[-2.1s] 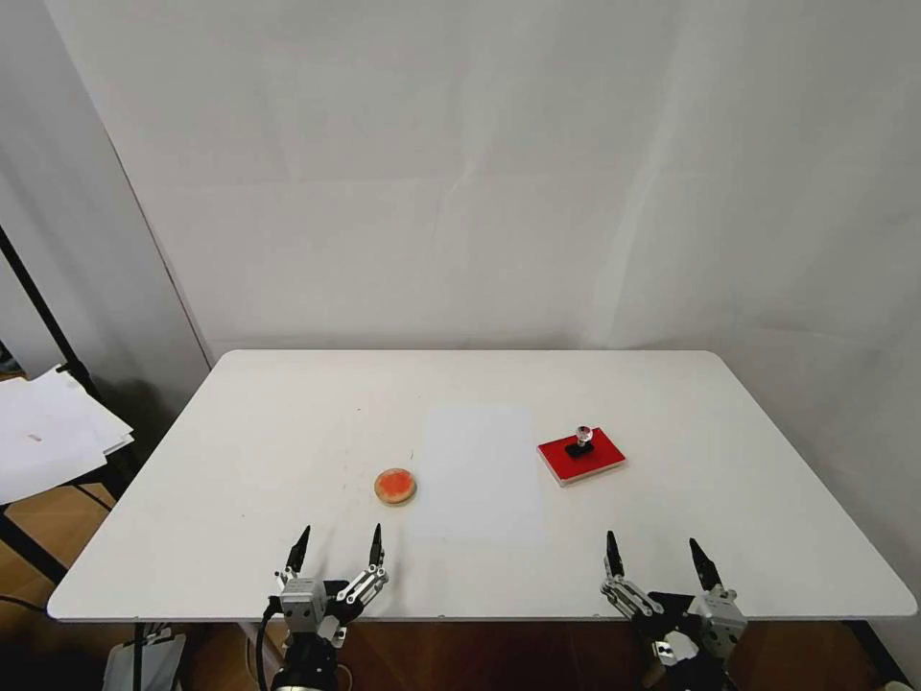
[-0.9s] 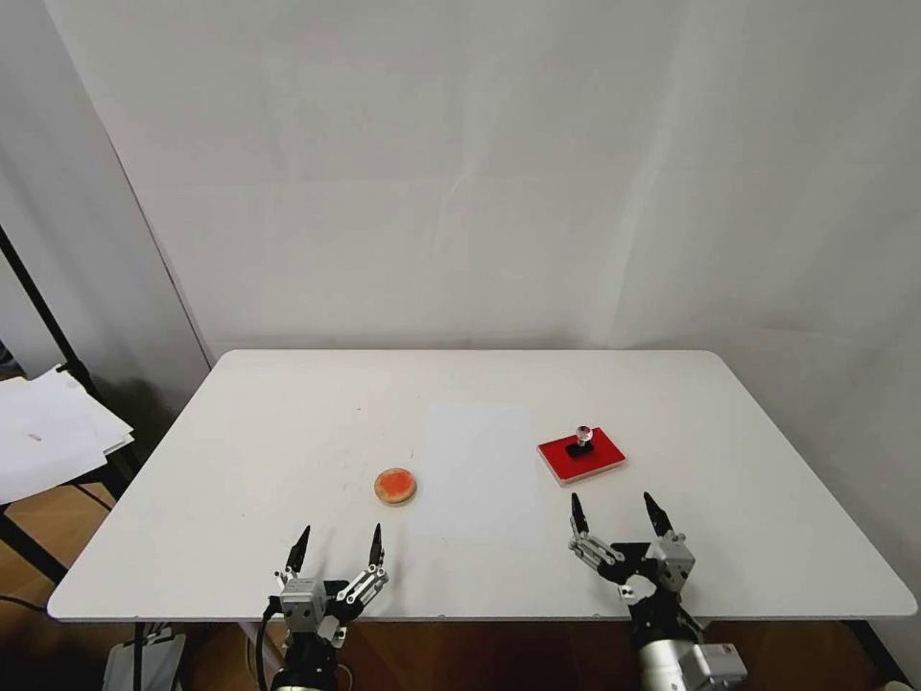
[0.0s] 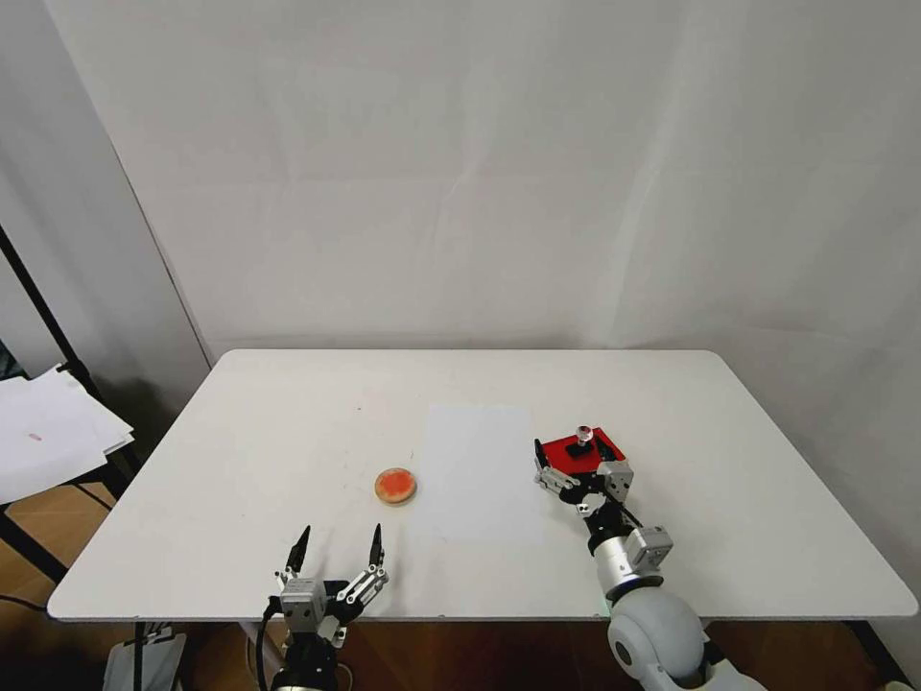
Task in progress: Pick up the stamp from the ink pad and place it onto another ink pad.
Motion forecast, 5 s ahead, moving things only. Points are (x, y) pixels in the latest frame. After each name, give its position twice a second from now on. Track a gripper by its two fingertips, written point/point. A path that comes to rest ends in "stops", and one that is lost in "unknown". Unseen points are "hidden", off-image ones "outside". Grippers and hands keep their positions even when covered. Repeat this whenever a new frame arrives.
black stamp with clear knob: (581, 442) (581, 442) (577, 441) (574, 440) (555, 447) (515, 466) (496, 480) (482, 492) (481, 489) (459, 468) (418, 453)
robot's right gripper: (595, 435)/(539, 438) (599, 434)/(543, 436) (602, 434)/(550, 436) (583, 432)/(562, 432) (576, 431)/(571, 431) (523, 449)/(519, 450) (483, 477)/(479, 478) (485, 490)/(480, 492) (485, 499)/(481, 500) (472, 433)/(468, 434) (416, 443)/(412, 445)

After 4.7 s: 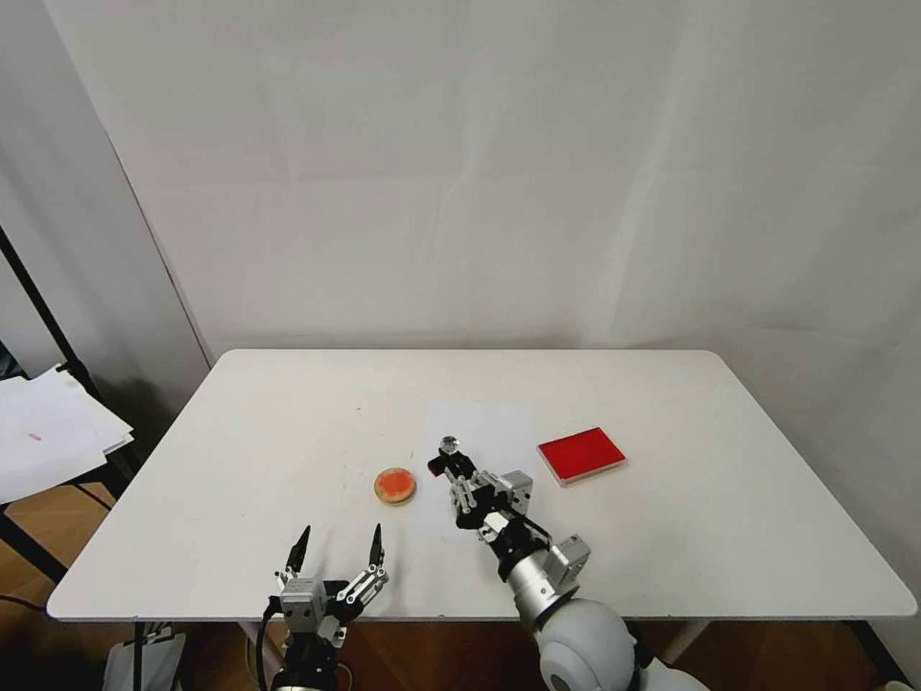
black stamp with clear knob: (446, 456) (399, 451) (390, 458) (394, 466) (396, 470) (391, 478) stops
robot's right gripper: (447, 447)/(443, 449) (399, 443)/(395, 445) (392, 449)/(388, 450) (397, 458)/(393, 459) (398, 460)/(394, 461) (396, 466)/(388, 469) (407, 464)/(367, 478) (474, 447)/(418, 462) (652, 473)/(579, 481) (666, 543)/(590, 542) (654, 535)/(581, 532)

